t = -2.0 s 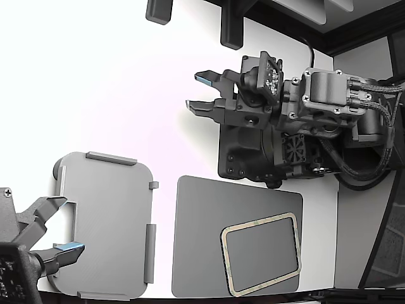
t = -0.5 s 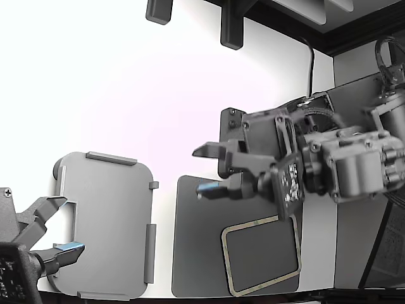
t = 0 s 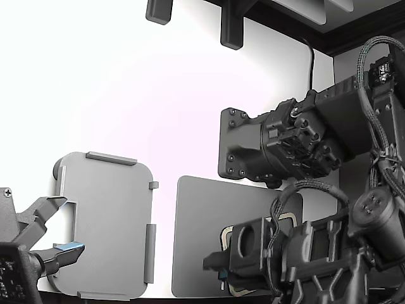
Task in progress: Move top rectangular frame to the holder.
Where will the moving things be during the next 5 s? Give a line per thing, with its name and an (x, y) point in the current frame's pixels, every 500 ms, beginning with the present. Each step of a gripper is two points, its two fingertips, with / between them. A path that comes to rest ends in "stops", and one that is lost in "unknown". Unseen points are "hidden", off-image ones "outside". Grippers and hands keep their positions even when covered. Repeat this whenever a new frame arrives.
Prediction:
tan rectangular frame: (263, 253) (263, 253) (263, 253) (263, 253) (263, 252) (264, 252) (265, 251) (246, 268) (214, 296) (166, 272) (141, 238)
right gripper: (204, 264)/(220, 279) (228, 291)/(242, 302) (226, 286)/(239, 298) (225, 281)/(238, 293) (225, 278)/(237, 289) (227, 278)/(236, 285) (230, 277)/(235, 282) (217, 270)/(220, 275) (195, 259)/(198, 265) (168, 208)/(167, 214) (141, 167)/(139, 174)

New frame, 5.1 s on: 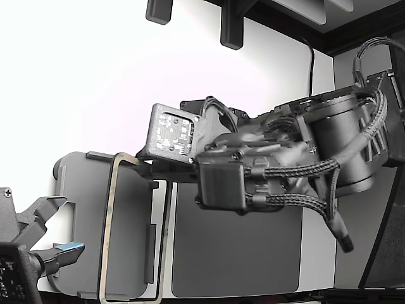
tan rectangular frame: (136, 232) (119, 226) (113, 227) (112, 225) (112, 225) (111, 225) (110, 225) (108, 226) stops
right gripper: (135, 159)/(134, 166) (112, 157)/(111, 163) (103, 158)/(102, 163) (101, 155)/(100, 160) (99, 156)/(97, 161) (97, 157)/(96, 162) (95, 158)/(94, 163) (95, 157)/(92, 166) (94, 156)/(90, 168) (113, 127)/(103, 149) (157, 77)/(140, 103)

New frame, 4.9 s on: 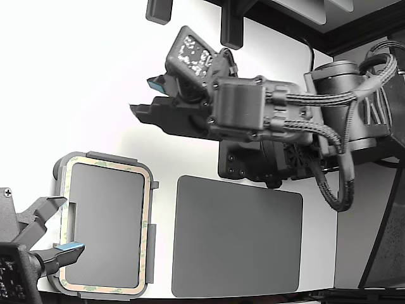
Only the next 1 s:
right gripper: (147, 81)/(130, 107) (193, 61)/(180, 89) (203, 67)/(191, 92)

